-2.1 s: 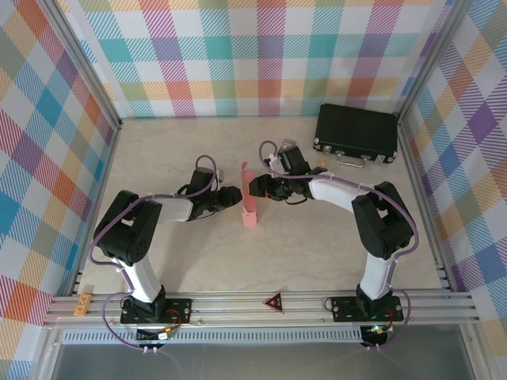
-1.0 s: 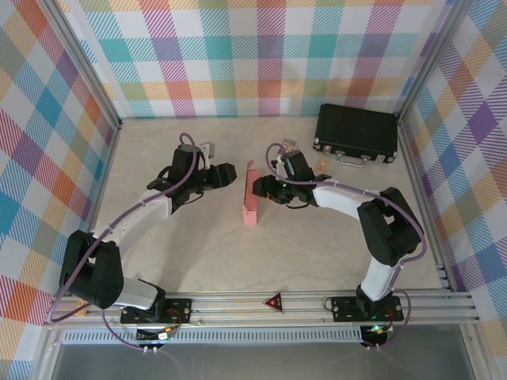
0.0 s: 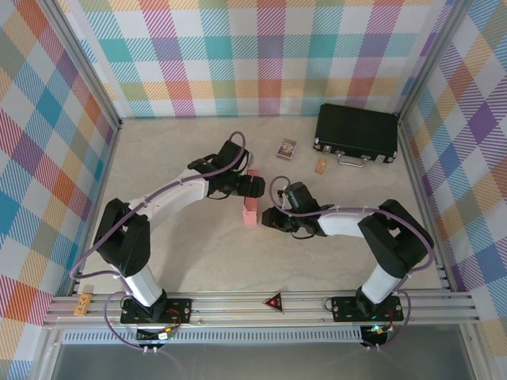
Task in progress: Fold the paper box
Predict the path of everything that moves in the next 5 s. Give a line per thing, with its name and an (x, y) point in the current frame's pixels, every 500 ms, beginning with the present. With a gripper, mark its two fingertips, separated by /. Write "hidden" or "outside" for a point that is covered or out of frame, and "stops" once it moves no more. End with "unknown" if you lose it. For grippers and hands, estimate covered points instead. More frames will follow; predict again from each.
robot's left gripper: (237, 186)/(259, 189) (239, 188)/(259, 193) (243, 189)/(256, 195) (246, 188)/(255, 198) (256, 189)/(260, 203) (260, 181)/(261, 199) (258, 177)/(261, 200) (233, 159)/(252, 180) (208, 192)/(234, 198) (215, 193)/(234, 194) (221, 193)/(235, 193)
robot's right gripper: (262, 221)/(268, 223) (249, 221)/(256, 223) (273, 218)/(283, 220) (294, 212)/(305, 215) (299, 216)/(311, 220) (301, 218)/(313, 221) (302, 214)/(315, 217) (291, 188)/(304, 187) (287, 175)/(298, 172) (282, 177)/(290, 173) (282, 180)/(289, 177)

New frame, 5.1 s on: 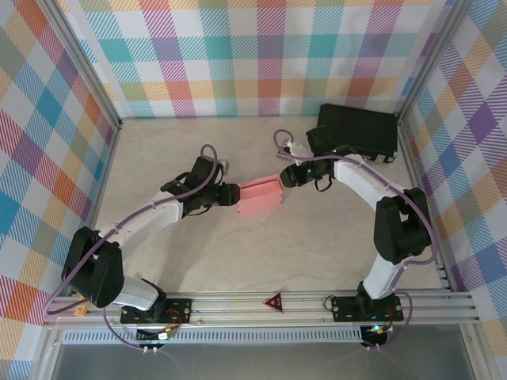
robot's left gripper: (222, 192)/(235, 193) (225, 192)/(236, 192) (228, 192)/(236, 192) (231, 193)/(236, 193) stops

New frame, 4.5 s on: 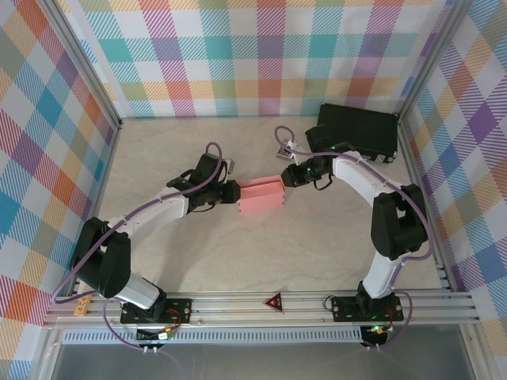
robot's left gripper: (233, 192)/(237, 192) (233, 192)/(237, 192) (234, 193)/(237, 193) (234, 193)/(237, 193) (232, 193)/(238, 193) (230, 192)/(238, 192) (219, 185)/(240, 187) (234, 165)/(249, 188) (248, 178)/(252, 202) (254, 177)/(257, 200) (255, 180)/(258, 197)

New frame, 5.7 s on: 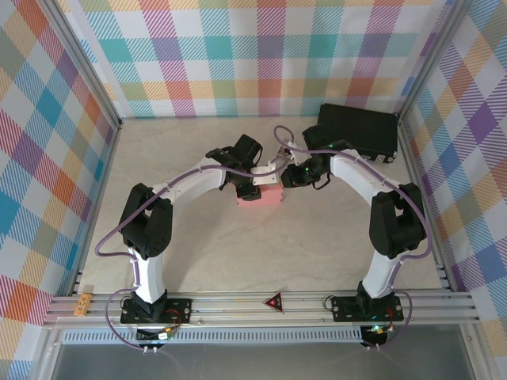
robot's left gripper: (255, 181)/(257, 194) (254, 175)/(258, 198) (235, 152)/(253, 176) (210, 173)/(231, 175) (222, 180)/(235, 181) (228, 186)/(237, 187) (231, 187)/(237, 187) (232, 187)/(237, 188) (233, 187)/(237, 187) (232, 187)/(238, 187) (226, 186)/(238, 186)

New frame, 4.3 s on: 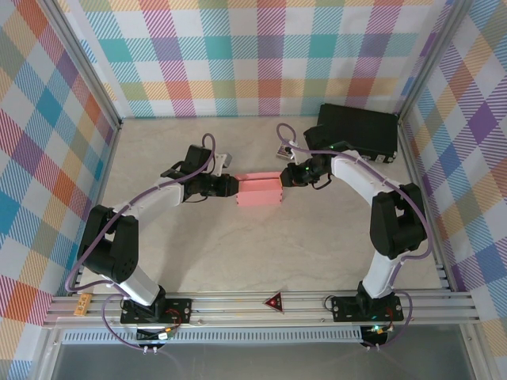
robot's left gripper: (233, 187)/(237, 187) (229, 189)/(239, 189) (223, 181)/(236, 182) (227, 184)/(236, 185) (230, 184)/(235, 184) (233, 184)/(235, 185) stops

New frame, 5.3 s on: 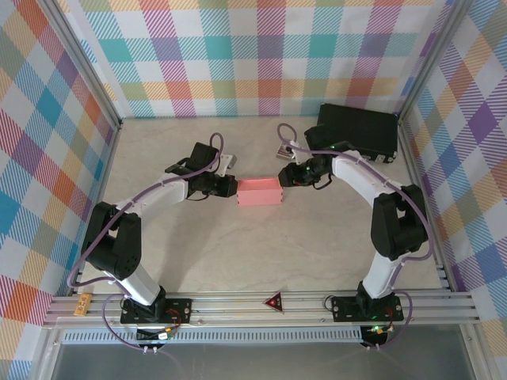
robot's right gripper: (280, 184)/(287, 183) (279, 176)/(288, 175) (278, 181)/(285, 181) (279, 184)/(285, 184) (278, 185)/(285, 185) (278, 189)/(284, 190) (279, 190)/(287, 191) (276, 188)/(286, 176) (266, 198)/(269, 180) (264, 197)/(265, 182) (258, 193)/(259, 183)

